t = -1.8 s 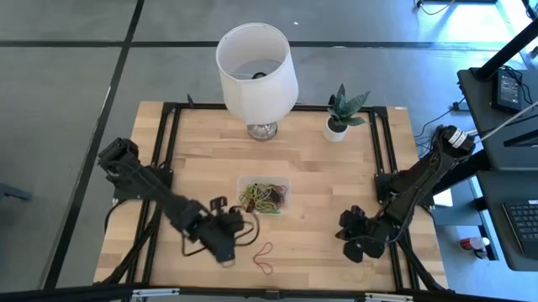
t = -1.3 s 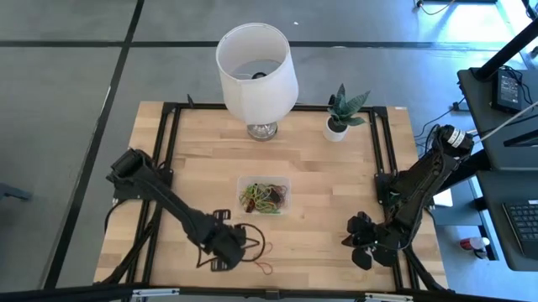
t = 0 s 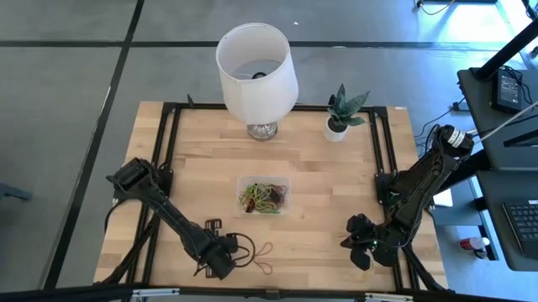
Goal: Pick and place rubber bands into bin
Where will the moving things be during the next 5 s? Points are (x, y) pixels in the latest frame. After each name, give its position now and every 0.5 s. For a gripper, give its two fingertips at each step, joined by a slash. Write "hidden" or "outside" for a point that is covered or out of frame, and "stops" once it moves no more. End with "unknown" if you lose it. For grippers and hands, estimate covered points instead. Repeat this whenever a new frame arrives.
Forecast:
robot's left gripper: (222, 250)/(222, 250) (243, 214)/(243, 214) (255, 189)/(255, 190) (254, 184)/(254, 190) (249, 198)/(249, 199) (234, 201)/(234, 201) (228, 198)/(228, 198) (228, 197)/(228, 197) (228, 196)/(228, 196) stops
robot's right gripper: (341, 246)/(341, 246) (340, 245)/(340, 245) (336, 242)/(336, 242) (336, 241)/(336, 241) (340, 245)/(340, 245) (374, 266)/(374, 265) (371, 263)/(375, 259) (372, 263)/(374, 258) (370, 264)/(373, 258) (368, 260)/(371, 254) (359, 249)/(359, 249)

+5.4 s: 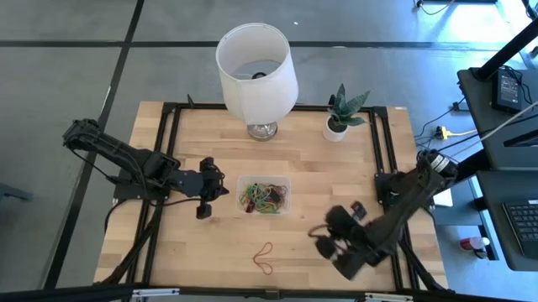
robot's left gripper: (229, 192)/(229, 193) (229, 193)/(229, 193) (228, 195)/(228, 195) (228, 195)/(228, 195) (228, 195)/(228, 195) (236, 207)/(235, 214) (262, 220)/(262, 228) (256, 246)/(258, 253) (255, 251)/(256, 255) (250, 246)/(250, 246) (256, 252)/(256, 252)
robot's right gripper: (327, 222)/(327, 222) (282, 188)/(282, 188) (279, 195)/(279, 195) (274, 193)/(276, 191) (287, 198)/(292, 193) (315, 216)/(315, 216) (338, 211)/(338, 210) (346, 210)/(346, 209) stops

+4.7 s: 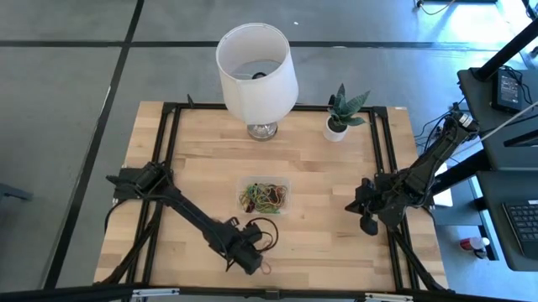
red rubber band: (264, 258) (264, 258) (264, 258) hidden hidden hidden hidden hidden hidden (247, 201) (247, 201)
robot's left gripper: (249, 245)/(249, 245) (256, 254)/(256, 254) (256, 254)/(256, 256) (263, 249)/(261, 259) (261, 250)/(261, 250) (261, 239)/(261, 239) (267, 219)/(267, 219) (257, 191)/(257, 191) (254, 193)/(256, 198) (249, 174)/(249, 175) (232, 160)/(232, 160)
robot's right gripper: (346, 211)/(346, 209) (346, 211)/(346, 210) (345, 210)/(345, 209) (344, 208)/(344, 207) (344, 208)/(344, 207) (344, 208)/(344, 207) (344, 208)/(344, 206) (344, 207)/(344, 206) (344, 207)/(344, 206) (341, 201)/(341, 200) (335, 191)/(335, 190)

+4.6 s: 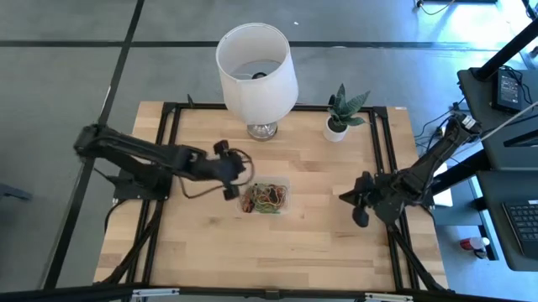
robot's left gripper: (246, 170)/(246, 170) (226, 158)/(226, 158) (211, 159)/(211, 159) stops
robot's right gripper: (339, 199)/(340, 198) (334, 189)/(334, 188) (329, 180)/(330, 179) (328, 176)/(329, 176) (328, 176)/(329, 176) (331, 178)/(331, 178) (329, 177)/(329, 177) (330, 171)/(330, 171) (340, 166)/(340, 166) (339, 174)/(338, 173) (338, 175)/(338, 173)

